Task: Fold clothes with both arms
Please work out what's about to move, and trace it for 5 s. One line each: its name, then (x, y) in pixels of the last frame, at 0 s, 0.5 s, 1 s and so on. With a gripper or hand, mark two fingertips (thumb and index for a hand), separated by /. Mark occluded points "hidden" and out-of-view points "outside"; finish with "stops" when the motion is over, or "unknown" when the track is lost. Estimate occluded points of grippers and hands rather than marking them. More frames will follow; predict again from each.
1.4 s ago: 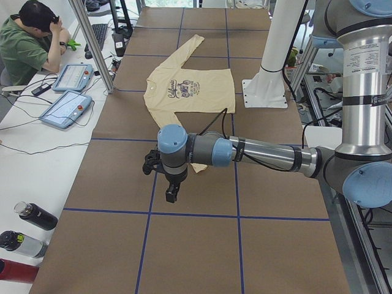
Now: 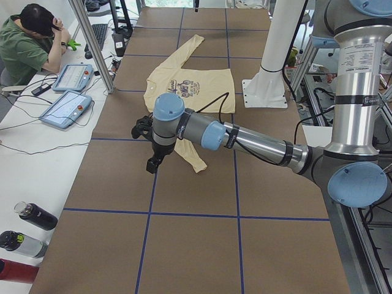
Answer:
human hand on the left: (53, 27)/(58, 24) (54, 27)/(58, 25) (54, 28)/(58, 25) (54, 28)/(58, 26) (54, 29)/(59, 26) (55, 29)/(60, 27) (62, 30)/(67, 31) (69, 32)/(74, 36) (66, 49)/(69, 53) (64, 57)/(67, 60) (64, 56)/(67, 59)
human hand on the right: (57, 23)/(56, 18) (57, 23)/(55, 18) (56, 23)/(54, 18) (56, 23)/(54, 18) (57, 23)/(54, 18) (57, 24)/(55, 19) (60, 36)/(60, 36) (63, 49)/(65, 53) (67, 53)/(73, 56) (68, 53)/(75, 56) (65, 52)/(70, 56)
robot's right gripper: (197, 13)/(196, 8) (195, 21)/(194, 16) (195, 30)/(195, 26) (194, 35)/(195, 30) (195, 36)/(195, 32) (195, 37)/(196, 34) stops

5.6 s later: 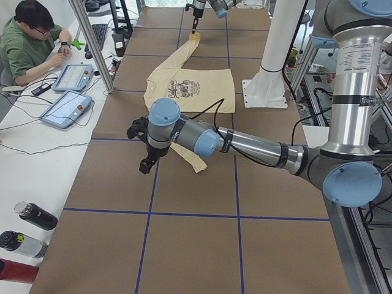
human hand on the right: (62, 51)/(66, 56) (58, 50)/(61, 55) stops
robot's left gripper: (147, 171)/(161, 155) (147, 172)/(161, 156) (147, 173)/(161, 157) (147, 175)/(161, 158) (147, 176)/(161, 159) (147, 176)/(161, 160) (143, 172)/(158, 157) (151, 157)/(165, 144) (170, 151)/(181, 139) (182, 163)/(193, 151) (190, 169)/(201, 158)
robot's right gripper: (193, 34)/(193, 34) (181, 32)/(181, 32) (170, 45)/(170, 45) (154, 60)/(154, 60) (151, 77)/(151, 77) (150, 85)/(156, 80) (151, 82)/(159, 76) (161, 67)/(167, 60) (174, 47)/(177, 40) (182, 34)/(182, 28) (187, 29)/(187, 23)

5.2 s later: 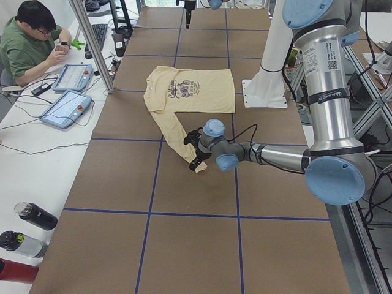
pale yellow long-sleeve shirt: (186, 99) (186, 99) (186, 99) (186, 99) (186, 98) (186, 97) (186, 96) (186, 95) (187, 93) stops
robot's left gripper: (193, 170)/(203, 159) (196, 170)/(205, 162) (198, 171)/(204, 164) (199, 170)/(204, 165) (201, 167)/(201, 166) (200, 158)/(201, 158) (190, 129)/(190, 129) (180, 97)/(180, 97) (168, 73)/(168, 72) (169, 56)/(169, 56) (175, 58)/(177, 53)

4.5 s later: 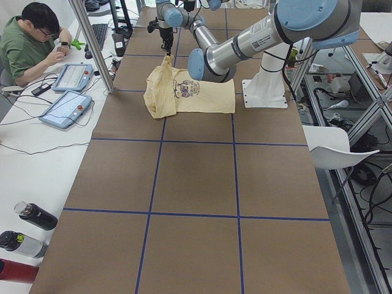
robot's left gripper: (169, 56)/(169, 56) (175, 58)/(177, 53) (175, 63)/(180, 54) (183, 83)/(189, 74) (195, 101)/(202, 91) (216, 111)/(219, 100) (232, 114)/(232, 103) (235, 112)/(235, 107) (234, 112)/(234, 107) (233, 113)/(233, 109) (233, 114)/(233, 111)
robot's right gripper: (187, 29)/(187, 24) (187, 29)/(187, 24) (186, 31)/(187, 26) (191, 42)/(194, 37) (207, 54)/(209, 49) (217, 62)/(219, 57) stops

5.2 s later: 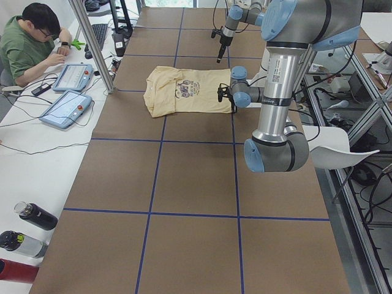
pale yellow long-sleeve shirt: (189, 91) (189, 91) (189, 91) (189, 91) (189, 91) (189, 91) (189, 91) (191, 90) (198, 88) (206, 85) (207, 85)
robot's left gripper: (233, 113)/(233, 111) (233, 111)/(233, 111) (233, 109)/(233, 109) (234, 107)/(234, 106) (234, 106)/(234, 106) (234, 106)/(234, 106) (234, 106)/(234, 106) (234, 106)/(234, 106) (235, 101)/(235, 101) (249, 80)/(250, 80) (247, 79)/(247, 79)
robot's right gripper: (218, 63)/(220, 58) (220, 66)/(222, 60) (223, 70)/(225, 64) (223, 70)/(224, 66) (225, 71)/(226, 67) (227, 71)/(228, 68) (229, 71)/(229, 68) (229, 70)/(229, 70) (229, 63)/(229, 63) (242, 43)/(242, 43) (238, 40)/(238, 40)

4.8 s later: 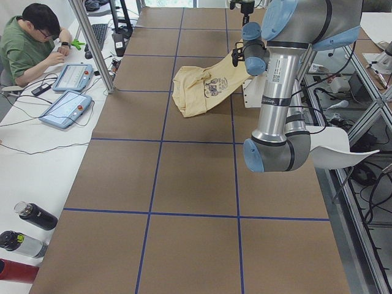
pale yellow long-sleeve shirt: (209, 84) (205, 86) (200, 88) (197, 89) stops
robot's left gripper: (255, 74)/(255, 74) (230, 85)/(230, 85) (206, 85)/(206, 84) (194, 89)/(194, 89) (184, 102)/(184, 102) (180, 107)/(180, 107) (181, 108)/(182, 101) (198, 113)/(200, 100) (214, 113)/(215, 102) (216, 111)/(217, 107) (219, 111)/(219, 107)
robot's right gripper: (244, 37)/(244, 37) (225, 49)/(225, 49) (202, 44)/(202, 44) (189, 50)/(189, 50) (180, 60)/(180, 60) (178, 64)/(178, 64) (176, 65)/(179, 61) (178, 61)/(183, 55) stops

